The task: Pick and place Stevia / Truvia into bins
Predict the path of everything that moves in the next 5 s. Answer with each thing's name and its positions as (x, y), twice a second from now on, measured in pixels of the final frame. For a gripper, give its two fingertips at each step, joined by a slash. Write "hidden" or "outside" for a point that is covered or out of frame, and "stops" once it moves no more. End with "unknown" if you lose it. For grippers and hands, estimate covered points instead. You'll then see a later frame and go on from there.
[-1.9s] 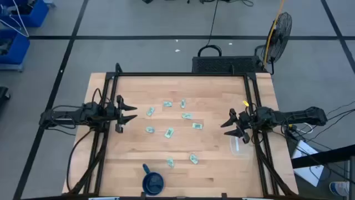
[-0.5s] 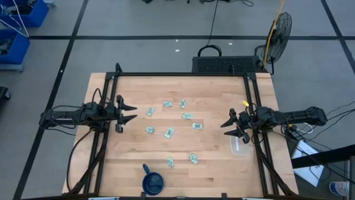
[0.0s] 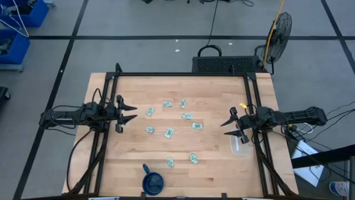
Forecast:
robot's left gripper: (138, 109)/(137, 116) (138, 109)/(137, 116) (129, 101)/(127, 108) (133, 87)/(132, 93) (134, 79)/(134, 85) (147, 88)/(147, 94) (150, 91)/(150, 97) stops
robot's right gripper: (223, 134)/(220, 127) (221, 122)/(220, 116) (219, 107)/(218, 101) (195, 114)/(195, 109) (189, 121)/(188, 116) (198, 125)/(198, 119) (202, 131)/(202, 124) (200, 128)/(201, 122) (200, 130)/(201, 124) (199, 129)/(199, 126) (201, 126)/(201, 125)

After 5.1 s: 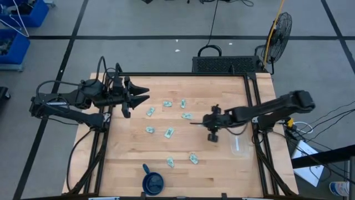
robot's right gripper: (205, 127)/(206, 126) (240, 135)/(240, 134) (241, 138)/(241, 137) (241, 141)/(242, 137) (222, 147)/(223, 143) (190, 118)/(191, 114) (186, 119)/(187, 115) (187, 116)/(188, 112) (187, 117)/(188, 115) (196, 117)/(196, 117) (234, 131)/(234, 131)

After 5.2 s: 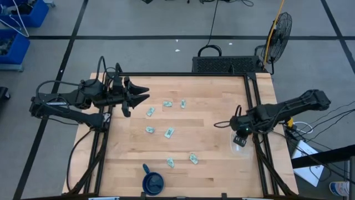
robot's left gripper: (149, 89)/(150, 95) (149, 89)/(150, 94) (148, 96)/(150, 100) (143, 108)/(148, 111) (141, 112)/(145, 115) (147, 109)/(150, 112) (145, 111)/(148, 114) (148, 114)/(148, 114) (152, 116)/(152, 116) stops
robot's right gripper: (239, 137)/(239, 137) (239, 139)/(240, 138) (235, 142)/(237, 140) (210, 129)/(210, 127) (202, 115)/(202, 111) (196, 113)/(197, 109) (196, 113)/(196, 110) (196, 112)/(196, 109) (188, 117)/(190, 114) (184, 116)/(184, 113) (184, 115)/(184, 113)

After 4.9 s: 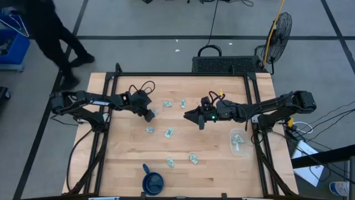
green sweetener packet: (154, 113) (153, 112) (153, 111) (161, 114) (174, 117) (181, 117) (181, 117) (181, 117) (183, 123) (186, 132) hidden
robot's left gripper: (152, 115)/(154, 117) (150, 112)/(153, 114) (148, 112)/(150, 114) (161, 115)/(161, 115) (176, 122)/(176, 122) (179, 122)/(179, 122) (179, 121)/(179, 122) (179, 121)/(179, 122) (179, 121)/(179, 122) (179, 119)/(179, 121) (180, 117)/(180, 119)
robot's right gripper: (184, 116)/(184, 113) (184, 115)/(184, 113) (184, 115)/(184, 113) (184, 116)/(184, 113) (180, 121)/(180, 117) (179, 119)/(178, 115) (179, 119)/(178, 115) (179, 117)/(179, 117) (179, 119)/(179, 118) (199, 144)/(199, 144) (235, 143)/(235, 143)

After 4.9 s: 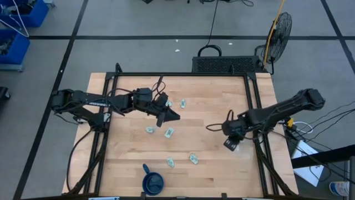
robot's left gripper: (180, 117)/(180, 119) (180, 117)/(180, 119) (180, 117)/(180, 119) (180, 117)/(180, 119) (175, 113)/(175, 115) (161, 99)/(161, 102) stops
robot's right gripper: (231, 144)/(232, 144) (241, 147)/(242, 147) (240, 149)/(242, 148) (219, 146)/(220, 145) (191, 114)/(191, 111) (182, 98)/(185, 95) (183, 99)/(185, 97) (182, 102)/(184, 100) (184, 102)/(184, 102) (181, 105)/(181, 105) (226, 132)/(226, 132)

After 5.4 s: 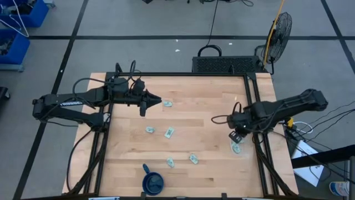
green sweetener packet: (239, 139) (238, 140) (235, 140) (231, 140) (231, 140) (231, 140) (231, 140) hidden hidden hidden (231, 140)
clear plastic container: (239, 142) (238, 142) (235, 142) (231, 142) stops
robot's right gripper: (240, 134)/(240, 134) (237, 137)/(238, 136) (222, 136)/(224, 135) (198, 122)/(198, 121) (193, 150)/(192, 148) (195, 155)/(195, 150) (192, 157)/(191, 151) (193, 160)/(193, 155) (196, 157)/(196, 156) (199, 151)/(199, 150) (232, 135)/(233, 133)

